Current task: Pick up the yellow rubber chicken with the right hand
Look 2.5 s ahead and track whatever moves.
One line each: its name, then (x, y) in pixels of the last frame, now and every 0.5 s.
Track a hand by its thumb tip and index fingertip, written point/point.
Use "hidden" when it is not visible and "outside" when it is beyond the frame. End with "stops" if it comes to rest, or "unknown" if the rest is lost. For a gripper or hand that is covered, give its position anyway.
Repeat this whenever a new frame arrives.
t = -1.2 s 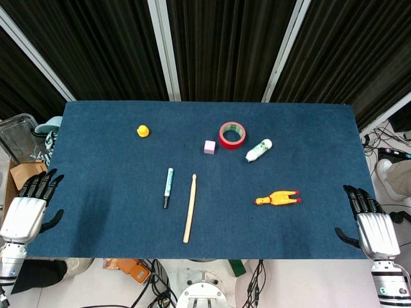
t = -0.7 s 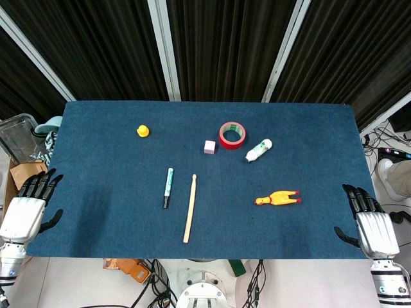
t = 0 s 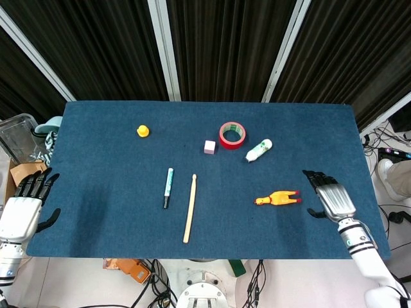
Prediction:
yellow rubber chicken: (279, 198) (279, 198) (279, 198) (280, 197) (278, 182) (277, 164)
right hand: (308, 210)/(303, 171) (287, 205)/(279, 173) (277, 208)/(268, 186) (278, 201)/(277, 188) (273, 183)/(281, 179) (271, 166)/(282, 162)

